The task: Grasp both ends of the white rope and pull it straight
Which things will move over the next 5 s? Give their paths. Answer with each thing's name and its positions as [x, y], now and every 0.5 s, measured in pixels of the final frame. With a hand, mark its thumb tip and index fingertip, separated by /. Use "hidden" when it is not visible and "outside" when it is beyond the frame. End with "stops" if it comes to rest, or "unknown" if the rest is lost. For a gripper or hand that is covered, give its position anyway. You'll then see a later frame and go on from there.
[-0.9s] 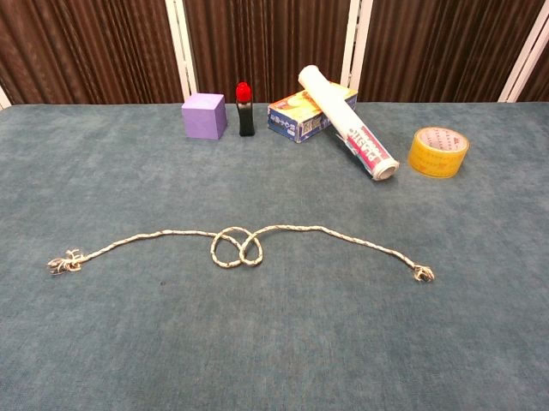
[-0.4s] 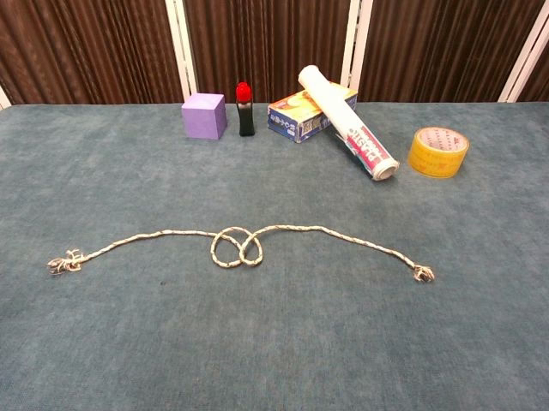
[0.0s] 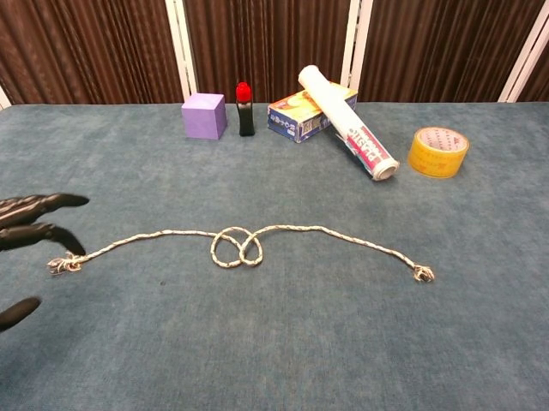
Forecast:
left robot hand: [38, 301]/[82, 254] [63, 276]/[89, 246] [66, 267]/[82, 244] [60, 268]/[71, 255] [60, 267]/[66, 260] [59, 258]/[65, 255] [51, 249]/[57, 246] [44, 243]/[50, 240] [42, 240]/[48, 237] [40, 238]/[46, 235] [37, 235]/[42, 232]
right robot hand: outside outside outside outside outside outside [504, 291]/[453, 223] [460, 282]/[432, 243] [439, 284]/[425, 261] [424, 281]/[415, 266] [419, 277]/[413, 268]

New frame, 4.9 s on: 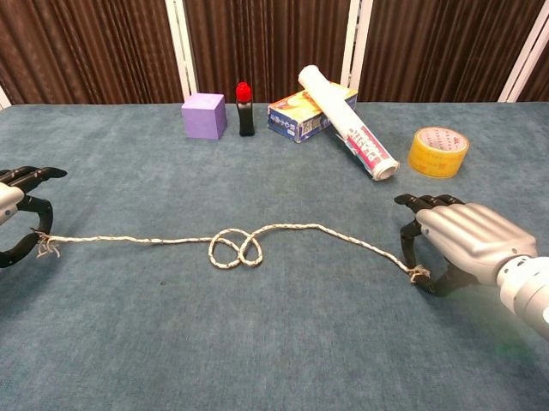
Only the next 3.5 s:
white rope: [232, 244] [231, 244] [231, 240] [249, 238] [275, 225] [287, 221] [290, 241] [293, 245]
left robot hand: [38, 235]/[43, 233] [35, 234]/[40, 230] [28, 226]/[33, 222] [5, 217]/[8, 213] [0, 217]/[1, 213] [0, 224]/[0, 220] [3, 234]/[8, 230] [3, 249]/[16, 200]
right robot hand: [418, 278]/[412, 268] [421, 275]/[415, 266] [435, 254]/[429, 246] [493, 222]/[487, 215] outside outside outside outside

